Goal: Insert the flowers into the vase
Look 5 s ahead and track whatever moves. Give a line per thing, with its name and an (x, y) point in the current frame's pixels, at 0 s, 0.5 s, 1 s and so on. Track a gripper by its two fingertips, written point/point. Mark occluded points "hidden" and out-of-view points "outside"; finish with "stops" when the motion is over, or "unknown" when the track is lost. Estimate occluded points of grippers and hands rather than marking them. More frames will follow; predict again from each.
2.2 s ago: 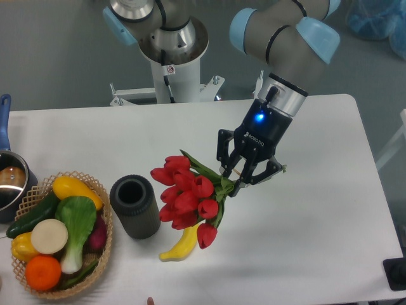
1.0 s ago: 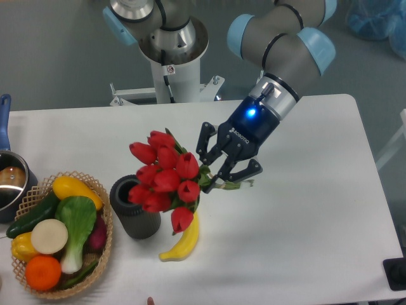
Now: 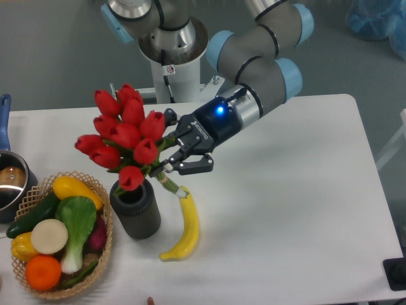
red tulip bouquet: (124, 139) (100, 125) (81, 115) (75, 119) (78, 126) (81, 133) (84, 139) (87, 146) (89, 152) (91, 156) (92, 164)
gripper: (153, 174)/(142, 160) (124, 167)/(115, 152) (101, 157)/(93, 141) (96, 161)/(88, 144) (98, 166)/(90, 150) (101, 171)/(93, 155) (104, 175)/(96, 159) (106, 181)/(99, 165) (108, 185)/(101, 169) (112, 186)/(104, 171) (116, 194)/(108, 179)

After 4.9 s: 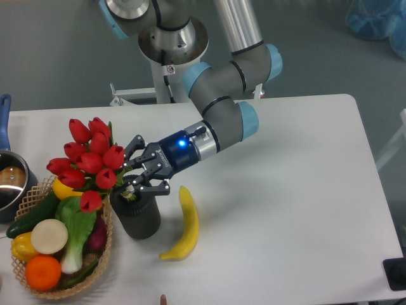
red tulip bouquet: (91, 163) (95, 166) (97, 169) (99, 172) (101, 174) (103, 175) (113, 184) (116, 186) (122, 187) (125, 186) (119, 183)
gripper: (115, 194)/(107, 179) (118, 194)/(110, 179) (120, 196)/(112, 182) (120, 197)/(112, 183) (121, 199)/(114, 184) (123, 200)/(115, 185) (127, 202)/(117, 183) (132, 204)/(119, 181) (150, 207)/(129, 173) (174, 195)/(149, 163) (190, 179)/(161, 151)

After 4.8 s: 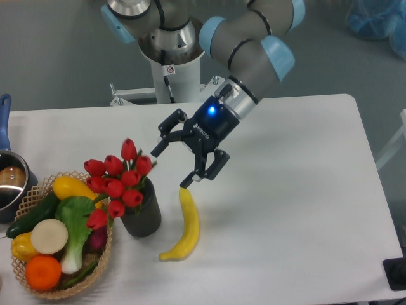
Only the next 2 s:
gripper: (182, 187)/(156, 158) (223, 167)/(193, 146) (240, 137)/(213, 120) (234, 131)/(208, 113) (240, 124)/(214, 108)

